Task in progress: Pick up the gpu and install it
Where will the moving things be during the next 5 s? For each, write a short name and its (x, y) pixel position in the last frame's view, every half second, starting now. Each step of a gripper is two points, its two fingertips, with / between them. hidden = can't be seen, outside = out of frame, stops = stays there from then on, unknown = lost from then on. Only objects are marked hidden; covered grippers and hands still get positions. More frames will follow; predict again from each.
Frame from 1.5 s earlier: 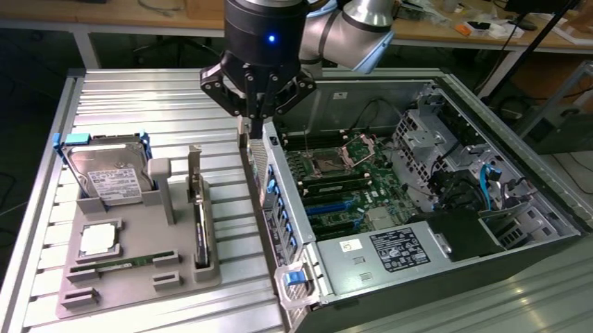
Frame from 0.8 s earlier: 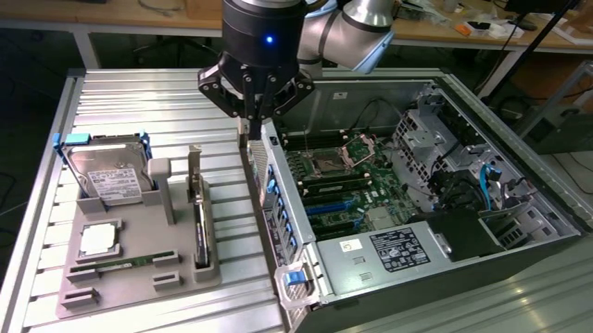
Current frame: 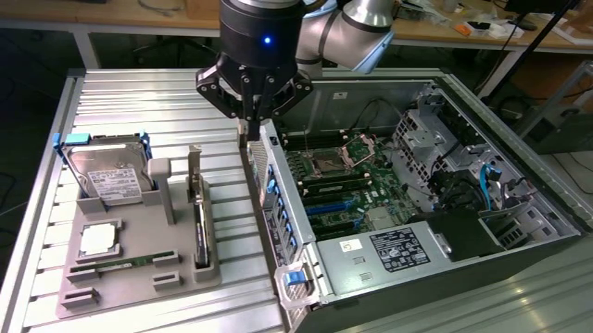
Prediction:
gripper: (252, 134)/(251, 134) (251, 135)/(250, 135) (250, 135)/(249, 135) (248, 136)/(248, 136) (247, 136)/(247, 136) (246, 137)/(246, 137) (245, 137)/(244, 137) (243, 137)/(242, 138) (239, 139)/(238, 139) (236, 141)/(236, 141) (234, 142)/(234, 142)

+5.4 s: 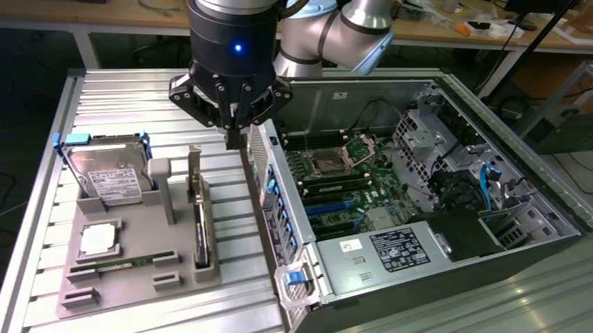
gripper: (232, 143)/(232, 143) (230, 144)/(230, 144) (228, 145)/(228, 145) (226, 146)/(226, 146) (224, 147)/(224, 147) (222, 148)/(222, 148) (220, 149)/(220, 149) (218, 150)/(218, 150) (217, 150)/(216, 150) (214, 151)/(214, 151) (210, 152)/(209, 152)

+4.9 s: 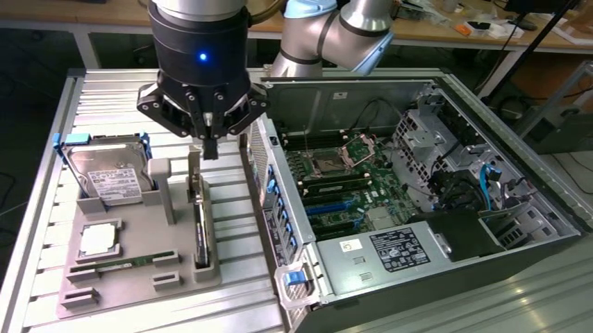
gripper: (211, 152)/(210, 152) (208, 153)/(207, 153) (206, 154)/(206, 154) (206, 155)/(205, 155) (204, 156)/(203, 156) (203, 156)/(202, 156) (203, 156)/(202, 156) (203, 156)/(202, 156) (211, 155)/(194, 156) (220, 154)/(185, 156) (222, 154)/(183, 156)

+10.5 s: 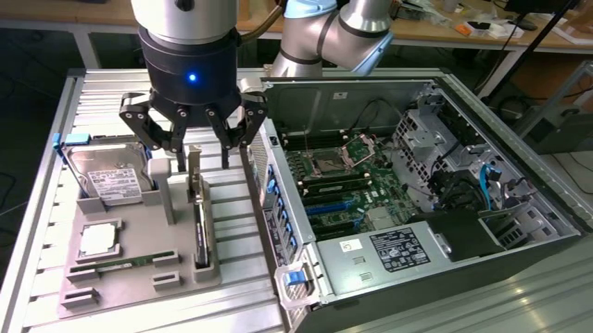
gripper: (222, 162)/(184, 164) (222, 163)/(184, 166) (222, 165)/(184, 167) (221, 167)/(184, 169) (221, 168)/(184, 171) (221, 170)/(185, 173) stops

